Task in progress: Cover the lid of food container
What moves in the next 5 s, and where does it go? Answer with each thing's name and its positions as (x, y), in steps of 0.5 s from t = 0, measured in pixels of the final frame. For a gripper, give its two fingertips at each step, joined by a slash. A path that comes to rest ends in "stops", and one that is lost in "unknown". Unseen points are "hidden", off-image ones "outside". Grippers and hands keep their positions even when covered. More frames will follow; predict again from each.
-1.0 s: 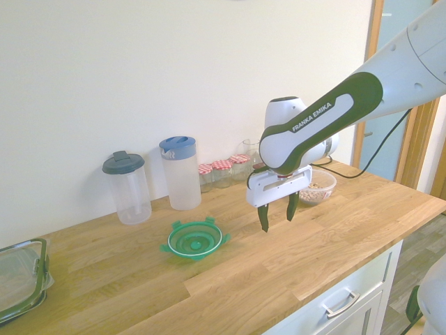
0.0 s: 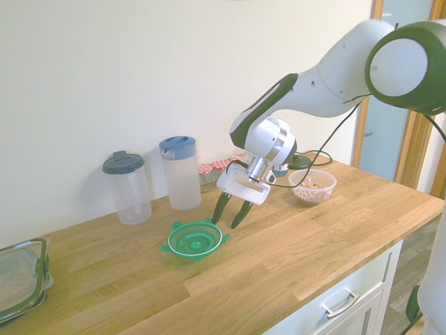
green plastic lid: (195, 240) (195, 241) (195, 241) (195, 242) (194, 242) (197, 236) (201, 225) (206, 215) (239, 186) (277, 153) (295, 138)
robot gripper: (214, 223)/(233, 228) (204, 225)/(224, 231) (195, 226)/(215, 234) (191, 228)/(212, 237) (193, 232)/(213, 239) (200, 228)/(216, 232) (210, 217)/(220, 219) (219, 207)/(225, 206) (248, 174)/(252, 172) (280, 138)/(283, 135) (295, 123)/(297, 120)

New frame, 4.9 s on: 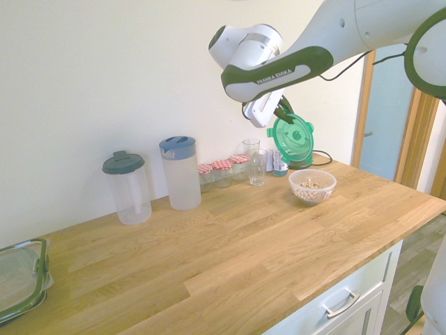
green plastic lid: (292, 139) (318, 135) (322, 144) (322, 153) (321, 158) (320, 163) (317, 167) (311, 171) (306, 175) (305, 179) (303, 184)
clear food container with nuts: (312, 187) (312, 187) (312, 187) (312, 187) (312, 188) (312, 188) (310, 190) (306, 192) (303, 193) stops
robot gripper: (292, 123)/(295, 120) (312, 127)/(313, 123) (314, 138)/(314, 134) (312, 150)/(313, 145) (311, 156)/(312, 150) (310, 163)/(311, 155) (307, 167)/(307, 158) (303, 171)/(303, 158) (297, 175)/(298, 156) (282, 179)/(290, 154) (259, 177)/(276, 154)

